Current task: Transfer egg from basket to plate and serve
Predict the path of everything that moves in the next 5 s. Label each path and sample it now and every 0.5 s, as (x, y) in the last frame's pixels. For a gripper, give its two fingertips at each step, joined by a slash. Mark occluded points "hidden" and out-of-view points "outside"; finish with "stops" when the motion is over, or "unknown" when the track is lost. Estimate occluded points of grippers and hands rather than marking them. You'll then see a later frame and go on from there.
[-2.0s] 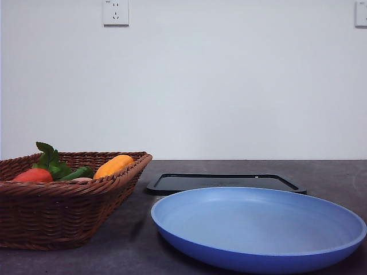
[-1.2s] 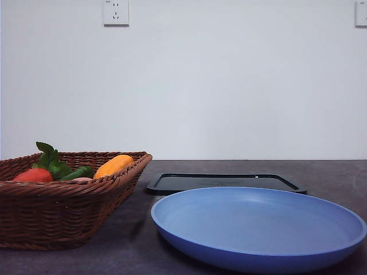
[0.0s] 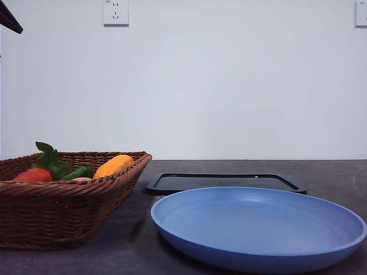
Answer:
blue plate: (259, 229) (259, 229) (259, 229) (280, 201) (295, 180) (306, 162) (309, 158) (303, 156) (286, 152) (271, 153) (267, 161)
brown egg: (81, 188) (81, 188) (81, 188) (81, 188) (80, 188) (78, 188) (69, 187) (91, 155) (166, 60) (237, 72) (257, 125)
left gripper: (0, 57)/(22, 32) (2, 57)/(25, 30) (2, 57)/(24, 31) (21, 95)/(54, 63) (34, 135)/(75, 111) (43, 182)/(91, 176) (46, 192)/(87, 190) (72, 160)/(108, 155) (148, 65)/(185, 49) (216, 75)/(263, 57) (232, 126)/(288, 115)
right gripper: outside (351, 196)/(366, 203) (333, 227)/(360, 243) (353, 186)/(365, 198) outside outside outside outside (360, 136)/(366, 148) (352, 140)/(360, 153) (353, 149)/(362, 161)

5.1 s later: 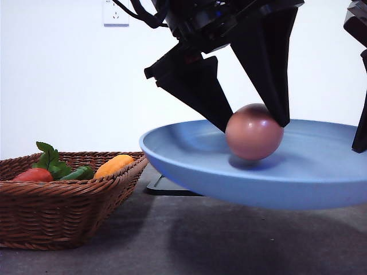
blue plate: (268, 163) (268, 186) (251, 174) (235, 161) (235, 169) (234, 174) stops
brown egg: (254, 132) (249, 174) (230, 169) (211, 158) (205, 165) (200, 168) stops
left gripper: (229, 132)/(285, 124) (211, 89)/(262, 69) outside outside outside outside outside outside outside outside outside
right gripper: (356, 151)/(364, 163) (346, 171)/(354, 183) (310, 164)/(317, 171) (280, 153)/(286, 156) (282, 147)/(294, 153) (292, 113)/(304, 118) (309, 40)/(313, 41) (313, 13)/(316, 16) (338, 22)/(341, 26) outside outside

